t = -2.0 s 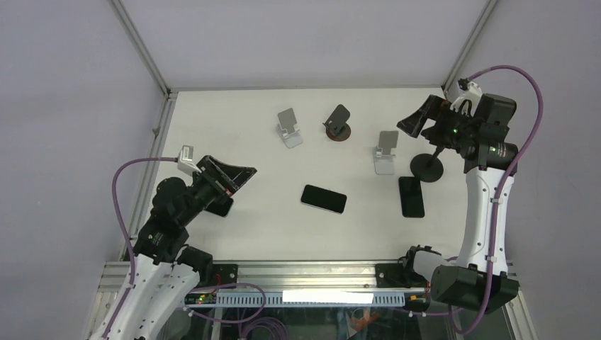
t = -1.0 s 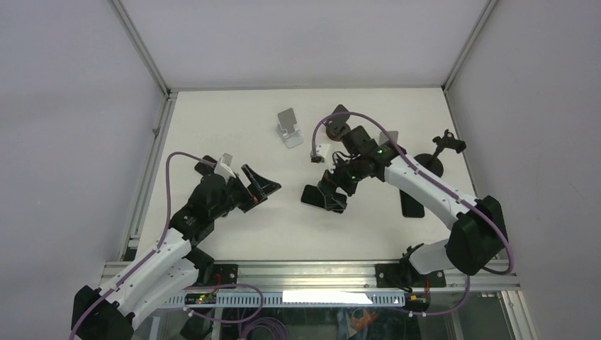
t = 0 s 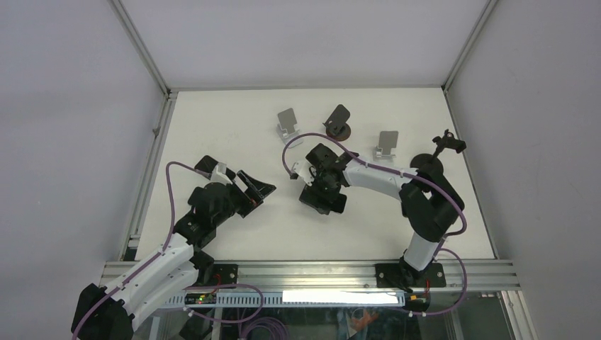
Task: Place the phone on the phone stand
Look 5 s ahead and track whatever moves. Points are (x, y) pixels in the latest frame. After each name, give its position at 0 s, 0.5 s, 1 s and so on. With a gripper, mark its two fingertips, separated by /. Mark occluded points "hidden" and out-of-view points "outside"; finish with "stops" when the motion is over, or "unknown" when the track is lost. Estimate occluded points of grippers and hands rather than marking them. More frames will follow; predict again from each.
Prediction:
black smartphone: (323, 198) (323, 198) (323, 198) (324, 198) (324, 199) (323, 201) (313, 202) (314, 211) (316, 211) (328, 197) (362, 159)
robot's left gripper: (261, 199)/(273, 186) (262, 198)/(274, 185) (268, 201)/(277, 190) (288, 205)/(296, 194) (305, 196)/(310, 188) (310, 191)/(311, 191) (305, 189)/(306, 189) (313, 200)/(313, 201) (315, 200)/(315, 201) (303, 181)/(310, 196) (285, 186)/(296, 203)
robot's right gripper: (320, 212)/(329, 190) (320, 212)/(330, 190) (320, 208)/(328, 192) (320, 204)/(330, 190) (318, 204)/(327, 194) (318, 206)/(328, 196) (334, 197)/(338, 179) (331, 204)/(323, 180) (321, 211)/(317, 200) (324, 204)/(324, 202) (377, 150)/(377, 148)

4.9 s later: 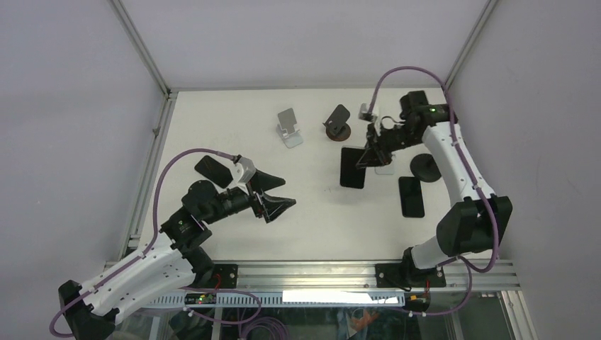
black smartphone: (352, 167) (387, 138) stops
robot's right gripper: (356, 165)/(357, 164) (392, 137)/(392, 135) (394, 133)/(394, 131) (392, 134)/(392, 132) (390, 137)/(390, 134) (390, 138)/(390, 132) (390, 133)/(392, 125) (391, 129)/(396, 116) (392, 117)/(403, 98) (370, 116)/(378, 94) (342, 120)/(349, 103)

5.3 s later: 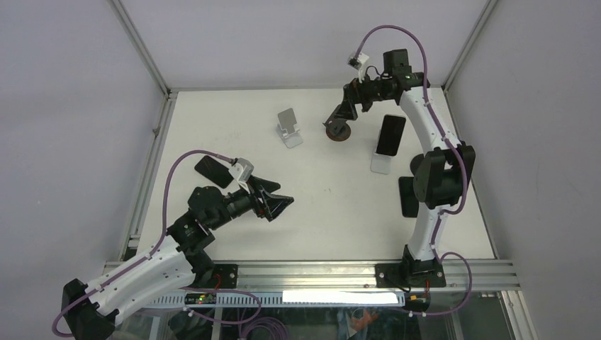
robot's left gripper: (280, 185)/(293, 197) (272, 183)/(288, 192) (242, 172)/(263, 169) (223, 179)/(240, 163) (208, 179)/(226, 160) stops
robot's right gripper: (335, 116)/(346, 103) (333, 112)/(351, 106) (338, 137)/(353, 126) (341, 169)/(351, 155) (339, 170)/(349, 155) (336, 172)/(348, 159) (334, 174)/(348, 161) (334, 175)/(348, 161) (334, 175)/(348, 161) (336, 176)/(348, 162) (347, 179)/(354, 158)

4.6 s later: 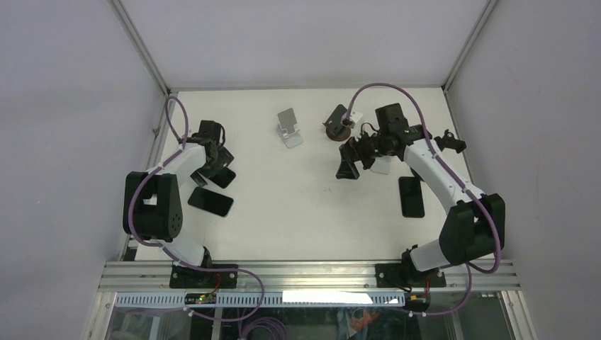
black smartphone: (215, 171) (215, 171) (215, 171) (215, 171) (215, 171) (231, 173) (271, 183) (300, 192) (318, 197) (320, 196) (323, 184)
robot's left gripper: (205, 183)/(225, 166) (205, 180)/(225, 162) (207, 184)/(227, 167) (210, 182)/(229, 167) (211, 180)/(227, 167) (219, 180)/(234, 169) (266, 190)/(283, 184) (297, 198)/(312, 195) (314, 202)/(329, 201) (310, 208)/(327, 208) (307, 205)/(320, 210)
robot's right gripper: (337, 176)/(349, 160) (347, 180)/(354, 160) (343, 190)/(349, 173) (341, 189)/(347, 173) (341, 189)/(346, 173) (330, 187)/(338, 177) (321, 179)/(331, 176) (317, 176)/(329, 178) (319, 185)/(322, 186) (319, 185)/(320, 186) (321, 171)/(322, 171)

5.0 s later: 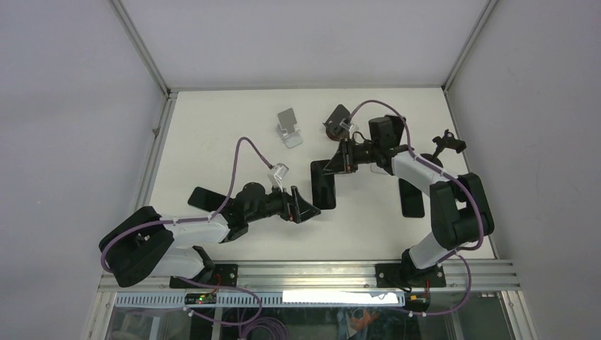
black smartphone: (323, 184) (325, 184) (327, 185) (327, 189) (332, 181) (345, 120) (343, 105) (342, 108) stops
robot's left gripper: (306, 205)/(320, 210) (327, 199)/(331, 202) (330, 198)/(331, 199) (326, 205)/(327, 206) (310, 188)/(318, 198) (270, 188)/(287, 197) (267, 189)/(285, 196) (265, 189)/(285, 196) (265, 189)/(284, 195) (265, 189)/(284, 195) (258, 190)/(279, 192)
robot's right gripper: (321, 172)/(322, 172) (324, 167)/(324, 167) (326, 173)/(326, 172) (327, 188)/(326, 186) (331, 180)/(331, 179) (347, 113)/(347, 112) (346, 100)/(347, 100) (340, 108)/(342, 108) (336, 110)/(344, 108) (340, 106)/(357, 100) (348, 101)/(366, 91)

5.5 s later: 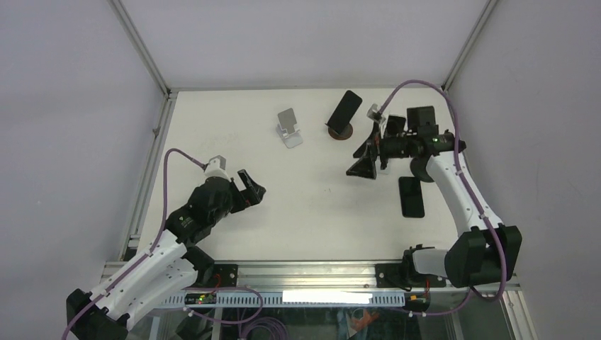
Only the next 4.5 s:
black smartphone: (210, 201) (210, 201) (210, 201) (210, 201) (210, 201) (210, 201) (215, 200) (228, 198) (265, 193) (286, 190)
robot's left gripper: (241, 197)/(263, 189) (222, 202)/(243, 186) (209, 210)/(229, 190) (207, 211)/(225, 190) (208, 213)/(225, 193) (210, 214)/(226, 195) (213, 211)/(226, 196) (228, 207)/(241, 192) (270, 203)/(284, 191) (288, 198)/(301, 185)
robot's right gripper: (346, 171)/(353, 155) (345, 179)/(349, 166) (345, 181)/(350, 169) (345, 182)/(350, 170) (345, 182)/(350, 170) (345, 182)/(350, 170) (344, 182)/(349, 171) (332, 184)/(338, 177) (313, 184)/(322, 181) (303, 194)/(312, 195)

